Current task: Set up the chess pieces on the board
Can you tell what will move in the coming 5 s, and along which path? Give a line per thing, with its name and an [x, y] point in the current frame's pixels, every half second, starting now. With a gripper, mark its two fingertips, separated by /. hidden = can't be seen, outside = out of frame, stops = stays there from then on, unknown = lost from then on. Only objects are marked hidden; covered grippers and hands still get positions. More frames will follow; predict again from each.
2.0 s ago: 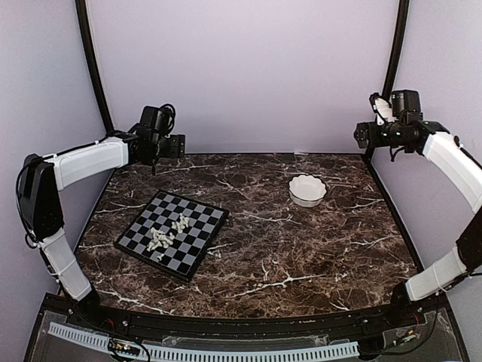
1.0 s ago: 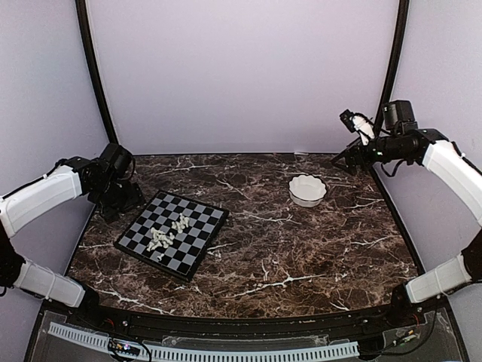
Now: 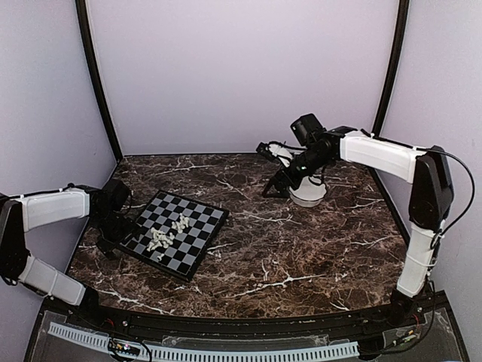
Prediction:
black and grey chessboard: [172, 233] [175, 232] [193, 219] [201, 213] [204, 212] [205, 211] [208, 213] [217, 220] [227, 228] [239, 239] [248, 245]
tall white chess piece: [151, 246] [153, 244] [163, 233] [169, 226] [175, 220] [174, 221] [172, 225] [183, 232] [192, 240] [199, 249] [205, 256]
white pawn: [175, 227] [178, 225] [194, 217] [203, 213] [206, 212] [206, 211] [209, 213] [217, 220] [230, 229] [241, 240] [249, 248]
small white chess piece: [183, 218] [186, 216] [202, 208] [211, 203] [213, 200] [214, 199] [218, 203] [227, 211] [240, 219] [253, 230] [262, 239]
white chess piece: [185, 222] [188, 220] [204, 212] [212, 207] [215, 206] [216, 206] [219, 209] [228, 216] [240, 224] [253, 236] [261, 245]
robot's left gripper: [118, 258]/[137, 239] [124, 246]/[142, 228] [142, 220]/[159, 206] [154, 206]/[170, 195] [154, 189]/[171, 177] [166, 185]/[181, 176] [179, 188]/[193, 180] [190, 193]/[204, 186] [204, 198]/[218, 192] [224, 202]/[237, 197] [240, 206]/[254, 202]
robot's right gripper: [264, 195]/[275, 178] [253, 203]/[264, 187] [255, 202]/[264, 190] [256, 208]/[262, 199] [256, 211]/[264, 200] [259, 217]/[266, 205] [261, 219]/[268, 207] [265, 225]/[271, 212] [269, 230]/[273, 215] [278, 234]/[282, 218] [283, 234]/[287, 217]

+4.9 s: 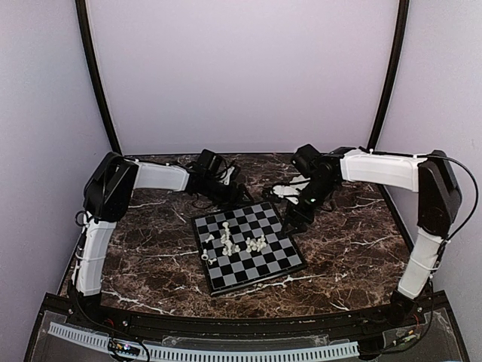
tall white chess piece: [205, 256] [205, 256] [204, 256] [204, 256] [204, 256] [204, 256] [203, 254] [203, 254] [207, 250] [229, 231] [251, 212]
robot's left gripper: [239, 207]/[253, 203] [222, 167]/[241, 165] [190, 207]/[204, 210] [188, 233]/[205, 233] [192, 252]/[208, 253] [198, 255]/[210, 255] [198, 255]/[207, 255] [199, 257]/[208, 257] [200, 257]/[207, 257] [208, 231]/[215, 232] [241, 217]/[247, 221]
robot's right gripper: [282, 235]/[286, 218] [287, 200]/[290, 187] [287, 194]/[289, 183] [293, 218]/[294, 207] [295, 228]/[296, 218] [294, 226]/[296, 217] [294, 226]/[296, 217] [294, 227]/[296, 217] [294, 227]/[296, 218] [284, 210]/[286, 203] [270, 207]/[270, 207]

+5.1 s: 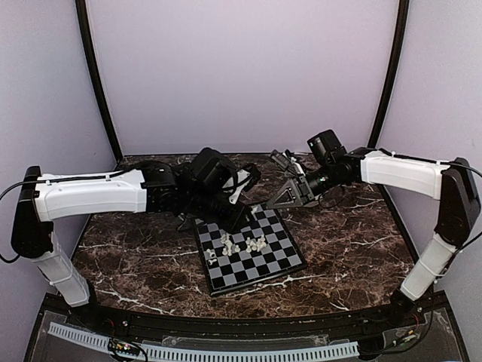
tall white chess piece: [255, 208] [266, 205] [266, 205] [280, 236] [285, 262] [279, 266] stops
robot's left gripper: [247, 218]/[253, 222] [263, 215]/[268, 218] [262, 212]/[268, 216] [222, 220]/[239, 228] [180, 239]/[196, 237] [182, 241]/[197, 237] [183, 241]/[198, 237] [184, 243]/[199, 239] [185, 243]/[200, 240] [206, 240]/[221, 239] [225, 241]/[240, 241]
robot's right gripper: [269, 206]/[268, 206] [265, 204]/[265, 205] [266, 205]/[266, 206] [279, 224]/[279, 222] [284, 259]/[284, 257] [278, 266]/[277, 264] [274, 266]/[273, 263] [271, 264]/[271, 261] [272, 269]/[271, 258] [268, 242]/[267, 233] [279, 234]/[279, 228]

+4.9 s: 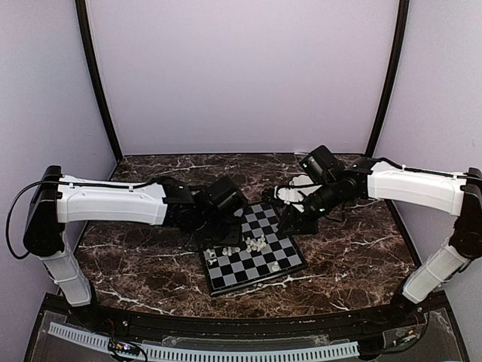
white pawn: [249, 248] [249, 248] [249, 248] [249, 248] [256, 248] [272, 247] [288, 246] [290, 250] stops
robot's left gripper: [226, 239]/[241, 239] [200, 244]/[215, 240] [192, 247]/[207, 242] [189, 248]/[205, 243] [190, 248]/[205, 243] [196, 249]/[211, 244] [202, 247]/[218, 243] stops
robot's right gripper: [279, 234]/[279, 228] [263, 240]/[263, 232] [254, 251]/[254, 244] [248, 251]/[249, 245] [248, 247]/[248, 245] [276, 242]/[276, 240] [292, 246]/[292, 244] [290, 247]/[291, 245] [290, 250]/[291, 245] [278, 232]/[279, 225] [266, 236]/[267, 232]

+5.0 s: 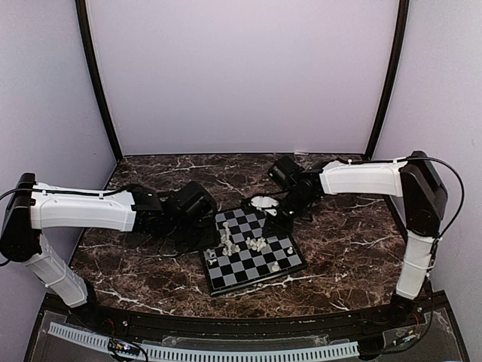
small white chess piece: [262, 239] [262, 239] [261, 238] [261, 237] [261, 237] [261, 237] [261, 237] [261, 237] [261, 237] [266, 230] [276, 239]
robot's right gripper: [265, 236]/[266, 231] [263, 238]/[264, 234] [260, 231]/[262, 228] [260, 230]/[262, 226] [259, 232]/[261, 228] [259, 234]/[261, 229] [259, 235]/[261, 230] [260, 235]/[262, 230] [261, 234]/[262, 232] [264, 224]/[265, 223] [283, 241]/[283, 239]

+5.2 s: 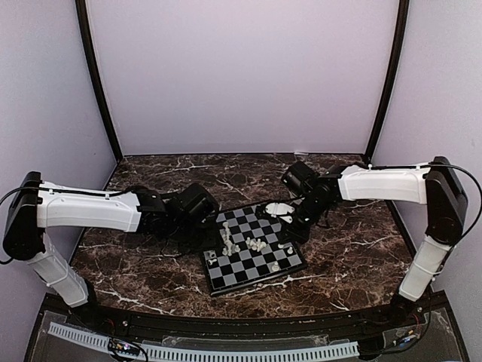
small white chess piece: [281, 244] [280, 247] [280, 251] stops
robot's right gripper: [281, 241]/[282, 240] [280, 245]/[281, 244] [279, 248]/[280, 247] [279, 251]/[280, 246] [276, 247]/[276, 242] [272, 243]/[272, 240] [276, 249]/[277, 247] [271, 244]/[272, 239] [259, 239]/[260, 234] [258, 240]/[259, 238] [256, 232]/[256, 232]

